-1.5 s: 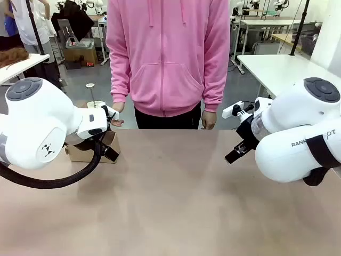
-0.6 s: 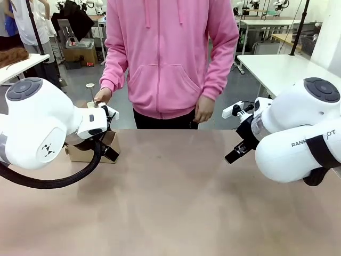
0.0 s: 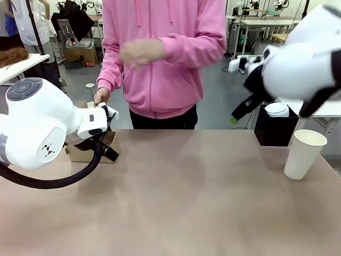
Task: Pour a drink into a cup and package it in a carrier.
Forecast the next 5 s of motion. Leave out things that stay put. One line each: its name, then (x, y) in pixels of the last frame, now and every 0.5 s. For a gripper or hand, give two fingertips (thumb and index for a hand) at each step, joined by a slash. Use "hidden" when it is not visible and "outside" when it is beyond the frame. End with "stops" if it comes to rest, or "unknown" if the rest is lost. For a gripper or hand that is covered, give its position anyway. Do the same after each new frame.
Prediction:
glass French press: (98, 118) (98, 118) (98, 118) (98, 118) (98, 118) (98, 118) (98, 118) (98, 118) (100, 118) (114, 112) (135, 89)
hand on the left: (96, 102)/(99, 108) (96, 102)/(99, 108) (96, 102)/(99, 108) (96, 102)/(99, 108) (96, 102)/(99, 108) (96, 102)/(99, 108) (96, 102)/(99, 108) (96, 102)/(99, 108) (98, 102)/(101, 108) (111, 94)/(111, 101) (129, 70)/(126, 78)
hand on the right: (128, 63)/(120, 54) (105, 74)/(97, 67) (82, 86)/(73, 80) (68, 94)/(59, 89) (70, 96)/(60, 92) (72, 99)/(62, 95) (77, 103)/(68, 99) (80, 106)/(71, 102) (84, 106)/(76, 102) (101, 98)/(94, 95) (129, 71)/(120, 69)
robot's right gripper: (250, 108)/(234, 118) (283, 91)/(280, 100) (291, 104)/(294, 114) (294, 101)/(297, 111) outside outside (333, 136)/(339, 151) (320, 146)/(327, 161) (308, 147)/(314, 162) (300, 148)/(305, 162) (290, 147)/(295, 160)

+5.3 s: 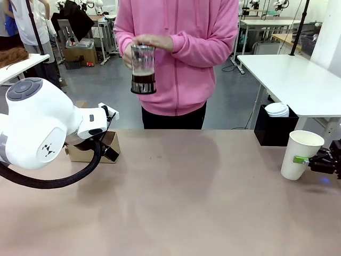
glass French press: (143, 68) (128, 56) (123, 64) (126, 69) (145, 69) (165, 70) (182, 85) (189, 95) stops
tall white paper cup: (301, 155) (297, 146) (255, 127) (220, 117) (210, 119) stops
hand on the left: (134, 49)/(132, 57) (118, 33)/(117, 43) (113, 41)/(112, 51) (115, 45)/(114, 55) (134, 46)/(134, 57) (156, 52)/(155, 61) (174, 66)/(173, 74) (190, 72)/(186, 82) (193, 72)/(190, 81) (196, 73)/(194, 81) (199, 72)/(197, 80)
hand on the right: (142, 44)/(132, 41) (126, 29)/(115, 23) (120, 37)/(110, 32) (123, 42)/(112, 37) (145, 42)/(135, 37) (168, 44)/(161, 39) (182, 55)/(190, 59) (196, 70)/(208, 73) (197, 72)/(211, 78) (198, 74)/(213, 84) (199, 74)/(214, 86)
robot's right gripper: (290, 148)/(295, 159) (287, 141)/(291, 151) (246, 114)/(244, 121) (211, 111)/(206, 117) (206, 113)/(199, 119) stops

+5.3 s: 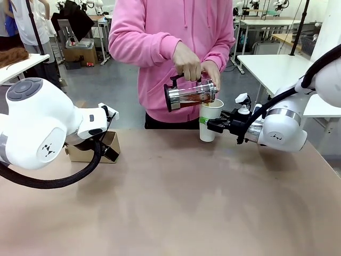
glass French press: (190, 95) (189, 98) (173, 101) (137, 105) (105, 114) (97, 119) stops
hand on the left: (201, 70)/(198, 79) (191, 75)/(187, 84) (170, 80)/(165, 89) (132, 85)/(128, 92) (104, 94)/(105, 101) (96, 100)/(100, 106) (108, 111)/(110, 117) (141, 126)/(137, 132) (166, 122)/(165, 127) (188, 117)/(190, 129) (198, 114)/(198, 139)
hand on the right: (199, 74)/(215, 86) (192, 74)/(207, 79) (174, 76)/(184, 77) (140, 80)/(136, 82) (107, 90)/(97, 91) (106, 97)/(97, 96) (152, 103)/(148, 104) (224, 104)/(229, 110) (255, 98)/(263, 103) (267, 96)/(277, 99) (244, 90)/(255, 93)

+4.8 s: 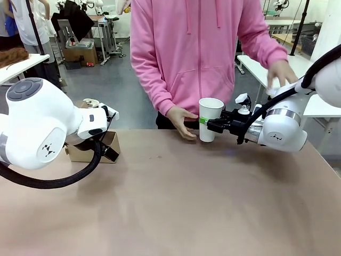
glass French press: (97, 119) (97, 119) (97, 119) (97, 119) (97, 119) (97, 119) (97, 119) (101, 119) (110, 117) (155, 106) (208, 93)
tall white paper cup: (210, 119) (210, 119) (210, 120) (210, 120) (210, 120) (210, 120) (210, 120) (218, 107) (238, 75) (247, 68) (252, 67)
white plastic lid: (278, 90) (213, 99) (212, 102) (212, 104) (212, 104) (212, 103) (212, 103) (221, 88) (243, 50) (252, 40) (258, 38)
hand on the left: (198, 116)/(196, 137) (199, 111)/(201, 141) (200, 112)/(201, 141) (197, 113)/(197, 140) (177, 117)/(178, 132) (147, 120)/(149, 128) (107, 113)/(112, 120) (95, 100)/(101, 107) (111, 99)/(115, 105) (150, 89)/(152, 97) (194, 77)/(195, 87)
hand on the right: (269, 88)/(283, 87) (207, 92)/(214, 101) (202, 97)/(210, 106) (202, 101)/(209, 110) (217, 100)/(224, 110) (220, 103)/(226, 112) (210, 108)/(213, 115) (210, 110)/(212, 117) (214, 117)/(213, 122) outside outside
robot's right gripper: (207, 114)/(200, 119) (207, 114)/(200, 119) (207, 114)/(200, 119) (207, 114)/(200, 120) (207, 114)/(200, 120) (207, 114)/(200, 120) (207, 114)/(200, 120) (210, 108)/(202, 113) (234, 67)/(226, 71) (245, 58)/(235, 64) (246, 59)/(237, 66)

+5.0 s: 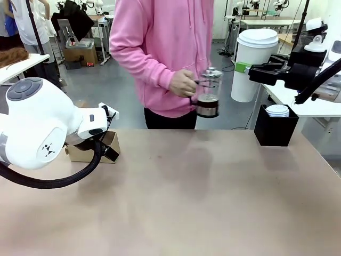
glass French press: (208, 93) hidden hidden hidden (273, 53) (304, 48) (309, 48) hidden hidden hidden hidden
brown cardboard cup carrier: (92, 142) (92, 142) (92, 142) (92, 142) (92, 142) (92, 142) (92, 142) (92, 142) (92, 142) (92, 142) (93, 134)
short white lidded cup: hidden hidden hidden (76, 135) (76, 135) (76, 135) (76, 135) (76, 135) (76, 135) (76, 135) (74, 127)
hand on the left: (194, 77)/(195, 87) outside outside outside outside (293, 37)/(293, 45) (295, 39)/(297, 46) outside outside outside outside
robot's left gripper: (117, 160)/(99, 148) (117, 160)/(99, 148) (113, 155)/(94, 144) (99, 122)/(76, 116) (97, 111)/(73, 107) (98, 110)/(74, 107) (87, 110)/(83, 110) (91, 111)/(83, 110) (87, 111)/(87, 111) (87, 111)/(87, 111) (85, 100)/(84, 100)

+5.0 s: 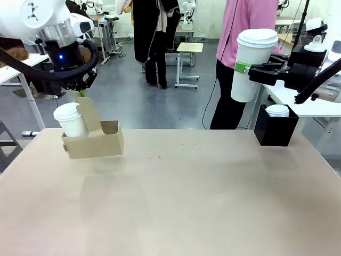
tall white paper cup: (252, 67) (252, 67) (252, 67) (252, 67) (252, 67) (252, 67) (247, 71) (237, 84) (225, 101) (213, 118) (200, 130)
white plastic lid: (258, 38) (258, 38) (258, 38) (258, 38) (258, 38) (258, 38) (253, 42) (241, 56) (228, 74) (215, 92) (201, 105)
brown cardboard cup carrier: (93, 134) (123, 138) (152, 158) (156, 168) (160, 178) (161, 182) stops
short white lidded cup: (74, 127) (100, 130) (133, 150) (137, 160) (142, 170) (144, 174) stops
hand on the left: outside outside (234, 72)/(230, 77) outside outside outside outside outside outside (134, 99)/(132, 102) (139, 104)/(136, 107)
hand on the right: outside outside outside outside (220, 75)/(222, 78) (217, 76)/(219, 79) (212, 84)/(214, 87) (206, 91)/(207, 94) (197, 93)/(200, 96) (189, 96)/(192, 98) (194, 103)/(197, 106)
robot's left gripper: (85, 100)/(84, 100) (112, 96)/(111, 97) (149, 119)/(148, 119) (159, 138)/(158, 138) (166, 148)/(165, 148) (168, 148)/(165, 148) (173, 145)/(159, 145) (161, 134)/(132, 128) (108, 124)/(87, 113) (113, 126)/(92, 115) (98, 133)/(87, 119)
robot's right gripper: (246, 59)/(236, 66) (246, 59)/(236, 66) (246, 59)/(236, 66) (246, 59)/(236, 66) (246, 59)/(236, 66) (246, 59)/(236, 66) (245, 60)/(236, 67) (215, 90)/(216, 98) (205, 111)/(211, 120) (204, 111)/(210, 120) (177, 127)/(185, 137)

